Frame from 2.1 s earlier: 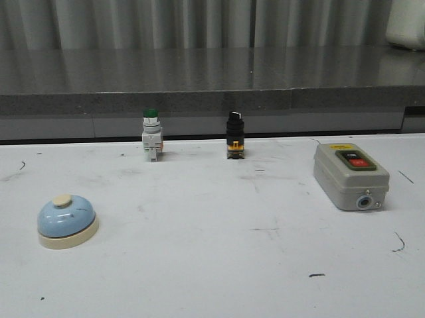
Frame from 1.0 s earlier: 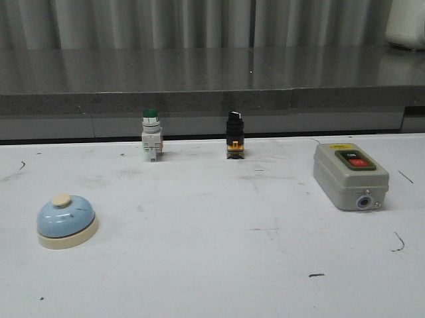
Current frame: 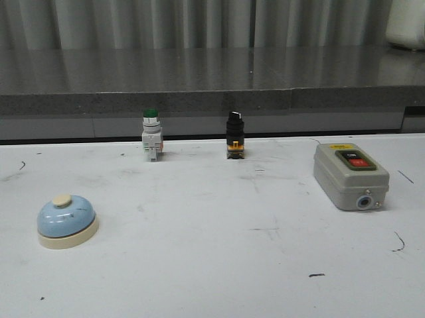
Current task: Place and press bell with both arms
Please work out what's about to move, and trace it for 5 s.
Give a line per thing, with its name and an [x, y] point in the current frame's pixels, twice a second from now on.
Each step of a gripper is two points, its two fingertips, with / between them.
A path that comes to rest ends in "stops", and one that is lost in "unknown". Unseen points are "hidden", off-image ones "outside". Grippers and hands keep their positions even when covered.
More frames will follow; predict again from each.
blue bell with cream base: [68, 222] [68, 222] [68, 222] [68, 222] [71, 217] [92, 208] [129, 203] [166, 198] [182, 196] stops
robot's left gripper: outside outside outside/[28, 137] [39, 208]/[88, 220] [51, 232]/[88, 243] [97, 195]/[125, 205] [166, 197]/[193, 209] [168, 197]/[202, 213] [77, 151]/[102, 156] outside outside

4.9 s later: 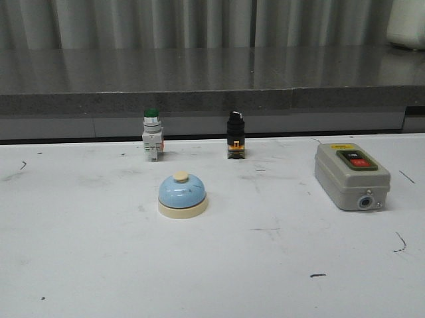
robot's right gripper: outside outside [309, 108]/[309, 108] [176, 140]/[176, 140] [174, 162]/[174, 162] [184, 80]/[184, 80] [407, 70]/[407, 70] outside outside stops

